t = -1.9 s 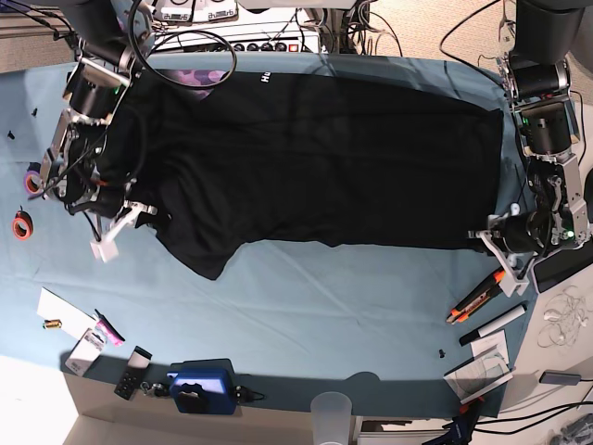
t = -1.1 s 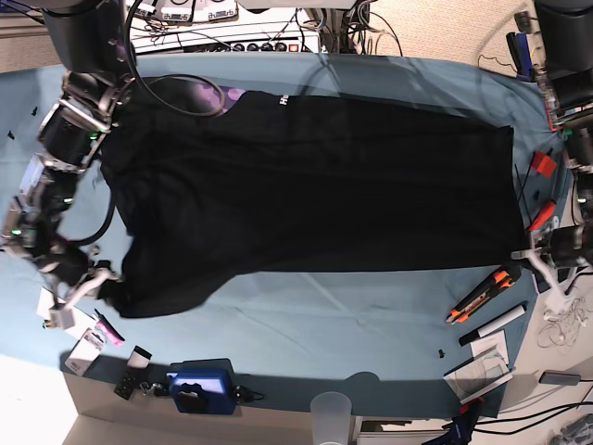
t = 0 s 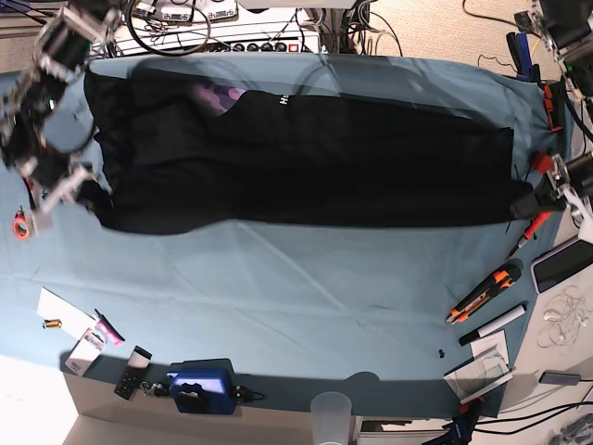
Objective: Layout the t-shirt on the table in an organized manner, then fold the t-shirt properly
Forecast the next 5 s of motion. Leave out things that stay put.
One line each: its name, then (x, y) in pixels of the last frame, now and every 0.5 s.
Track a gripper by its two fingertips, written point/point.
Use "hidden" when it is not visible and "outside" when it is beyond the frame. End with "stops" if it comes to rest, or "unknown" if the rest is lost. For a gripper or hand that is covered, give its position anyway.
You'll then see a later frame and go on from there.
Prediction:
black printed t-shirt: (292, 159) (287, 151) (283, 144) stops
robot's left gripper: (508, 222)/(508, 222) (505, 214)/(505, 215) (491, 197)/(491, 197) (498, 193)/(489, 198) (510, 204)/(502, 209) (488, 195)/(474, 195) (489, 190)/(474, 192) (461, 190)/(437, 181) (464, 174)/(446, 168) (464, 166)/(460, 165) (443, 182)/(440, 180)
robot's right gripper: (99, 209)/(98, 209) (87, 170)/(85, 169) (76, 146)/(75, 146) (83, 147)/(73, 146) (83, 148)/(73, 147) (83, 148)/(73, 147) (82, 150)/(73, 149) (80, 146)/(70, 145) (79, 144)/(69, 143) (78, 147)/(68, 146) (77, 150)/(67, 148)

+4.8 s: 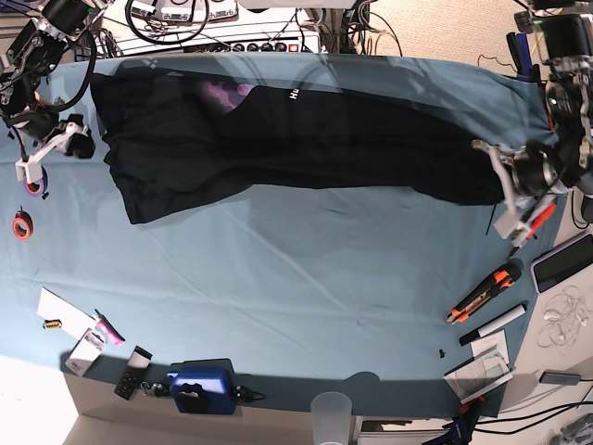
black printed t-shirt: (287, 144) (265, 141) (243, 139) (232, 140) (232, 140) (232, 140) (232, 140) (232, 140) (233, 139) (221, 141) (125, 178)
robot's left gripper: (457, 192)/(454, 190) (388, 164)/(385, 162) (335, 165)/(332, 162) (300, 168)/(296, 164) (285, 194)/(259, 167) (328, 204)/(302, 185) (339, 167)/(317, 152) (337, 171)/(315, 155) (336, 171)/(314, 156) (338, 169)/(316, 154) (382, 180)/(364, 171)
robot's right gripper: (78, 149)/(67, 148) (76, 153)/(66, 152) (76, 153)/(66, 152) (76, 154)/(66, 153) (75, 156)/(65, 154) (75, 157)/(65, 155) (69, 176)/(60, 176) (99, 150)/(85, 147) (148, 147)/(135, 146) (138, 146)/(135, 147) (40, 206)/(35, 206)

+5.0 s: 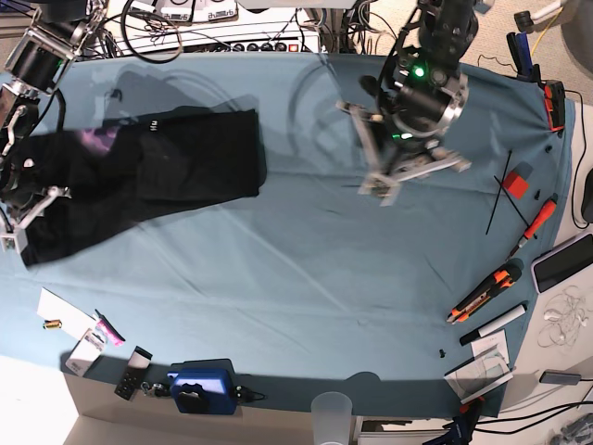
black printed t-shirt: (125, 178) (156, 174) (183, 172) (193, 175) (201, 164) (202, 159) (208, 161) (214, 163) (211, 165) (210, 164) (216, 162)
robot's left gripper: (382, 180)/(364, 171) (464, 181)/(459, 181) (501, 169)/(496, 170) (496, 174)/(491, 175) (479, 179)/(474, 180) (359, 182)/(344, 171) (288, 179)/(255, 163) (268, 166)/(237, 161) (266, 166)/(236, 162) (250, 165)/(222, 160) (249, 166)/(222, 162)
robot's right gripper: (40, 206)/(35, 206) (100, 195)/(95, 197) (176, 169)/(171, 173) (205, 161)/(189, 175) (228, 168)/(212, 185) (146, 169)/(133, 175) (177, 155)/(164, 160) (176, 168)/(163, 173) (160, 203)/(145, 210) (82, 212)/(66, 214) (135, 185)/(119, 188)

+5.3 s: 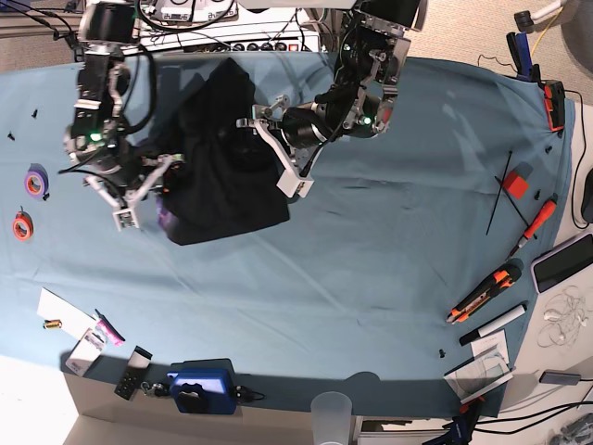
black printed t-shirt: (219, 161) (224, 163) (292, 221) (286, 237) (272, 243) (271, 242) (285, 244) stops
robot's left gripper: (239, 156)/(220, 155) (229, 162)/(226, 161) (305, 230)/(302, 227) (275, 243)/(275, 238) (280, 265)/(280, 260) (288, 299)/(281, 280) (300, 320)/(288, 303) (304, 369)/(287, 357) (450, 388)/(436, 385) (520, 315)/(507, 312) (537, 249)/(536, 249)
robot's right gripper: (156, 181)/(140, 185) (153, 183)/(138, 187) (95, 182)/(80, 180) (95, 182)/(80, 180) (96, 179)/(80, 177) (95, 179)/(80, 178) (98, 182)/(83, 182) (135, 222)/(122, 224) (211, 259)/(210, 260) (273, 240)/(272, 241) (261, 264)/(260, 264)

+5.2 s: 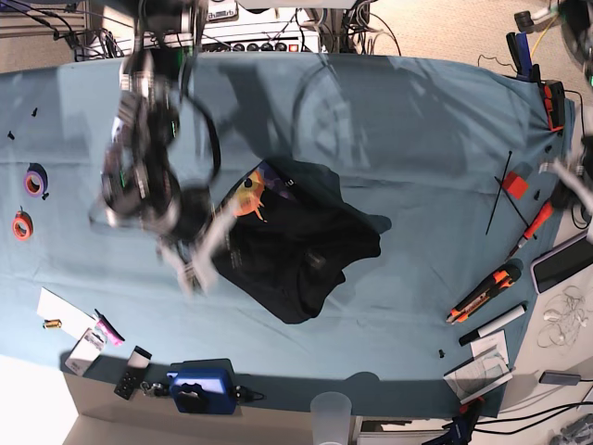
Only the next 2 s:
robot's left gripper: (543, 221)/(542, 221) (517, 143)/(516, 143) (495, 63)/(494, 63) outside outside
robot's right gripper: (239, 256)/(238, 256) (211, 151)/(211, 152) (175, 58)/(174, 58) outside outside

